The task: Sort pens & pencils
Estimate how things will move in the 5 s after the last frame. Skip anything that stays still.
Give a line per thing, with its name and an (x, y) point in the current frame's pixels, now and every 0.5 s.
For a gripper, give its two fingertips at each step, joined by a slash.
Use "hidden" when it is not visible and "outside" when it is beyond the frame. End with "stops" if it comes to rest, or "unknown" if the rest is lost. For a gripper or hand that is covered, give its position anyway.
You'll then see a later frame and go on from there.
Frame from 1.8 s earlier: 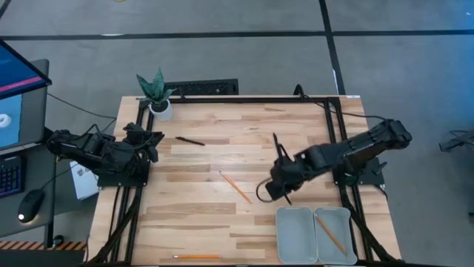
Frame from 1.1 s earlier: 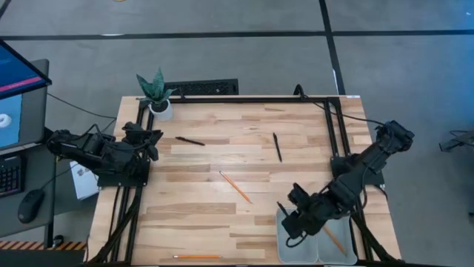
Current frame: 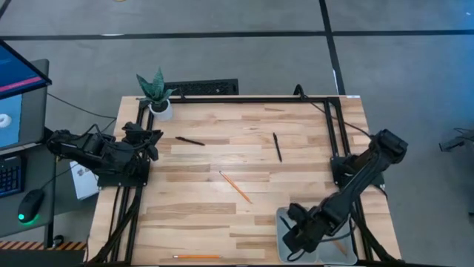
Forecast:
robot's right gripper: (293, 235)/(295, 234) (294, 236)/(296, 235) (293, 237)/(296, 235) (292, 237)/(295, 235) (290, 234)/(292, 232) (274, 212)/(276, 209) (261, 190)/(268, 184) (260, 168)/(269, 163) (268, 151)/(278, 147) (272, 149)/(282, 145) (270, 156)/(280, 151)

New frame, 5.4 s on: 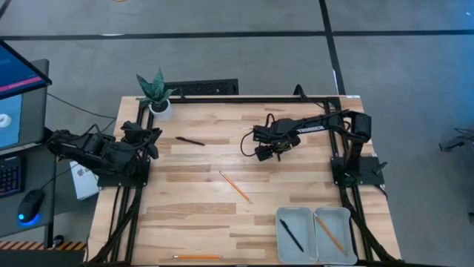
black pen: (277, 148) (274, 147) (273, 146) (272, 146) (268, 146) (255, 154) (250, 183) (272, 210) (287, 222) (293, 229) (294, 232)
robot's right gripper: (269, 155)/(279, 151) (272, 154)/(275, 153) (273, 154)/(275, 153) (273, 154)/(275, 153) (265, 154)/(267, 153) (252, 160)/(254, 159) (259, 191)/(260, 189) (276, 220)/(278, 219) (292, 231)/(294, 230) (298, 239)/(300, 238) (300, 239)/(302, 238)

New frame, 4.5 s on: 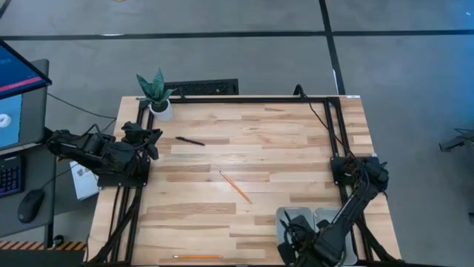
robot's right gripper: (298, 239)/(300, 238) (300, 239)/(302, 238) (300, 242)/(302, 241) (298, 243)/(300, 242) (298, 244)/(300, 242) (296, 245)/(301, 241) (296, 247)/(301, 243) (290, 226)/(296, 221) (261, 197)/(265, 191) (224, 181)/(230, 172) (229, 180)/(236, 173)

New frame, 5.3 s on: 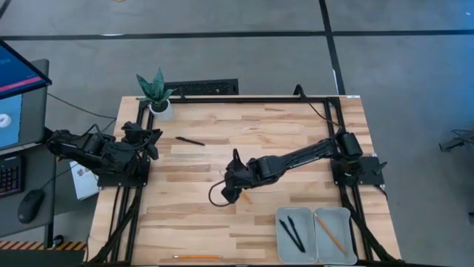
robot's right gripper: (230, 186)/(236, 179) (235, 193)/(241, 185) (236, 194)/(242, 187) (239, 194)/(245, 187) (238, 201)/(244, 194) (239, 199)/(244, 193) (241, 198)/(244, 195) stops

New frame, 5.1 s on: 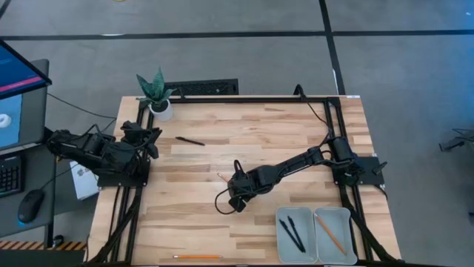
orange pencil: (235, 188) (236, 188) (241, 184) (248, 175) (271, 180) (298, 196) (317, 210) (324, 217) (331, 225) (335, 229) (335, 228)
robot's right gripper: (244, 196)/(245, 195) (243, 194)/(244, 193) (248, 190)/(248, 189) (254, 184)/(255, 183) (280, 190)/(281, 189) (303, 211)/(305, 210) (329, 230)/(330, 229) (330, 243)/(332, 243) (335, 243)/(337, 243) (346, 244)/(347, 243) (343, 242)/(345, 241)

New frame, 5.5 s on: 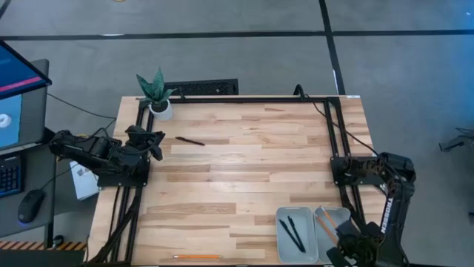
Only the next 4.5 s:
robot's right gripper: (342, 241)/(344, 241) (343, 238)/(344, 237) (344, 238)/(345, 237) (345, 243)/(346, 241) (346, 243)/(347, 241) (345, 242)/(347, 241) (344, 242)/(346, 241) (342, 244)/(348, 238) (336, 243)/(342, 238) (312, 234)/(317, 228)

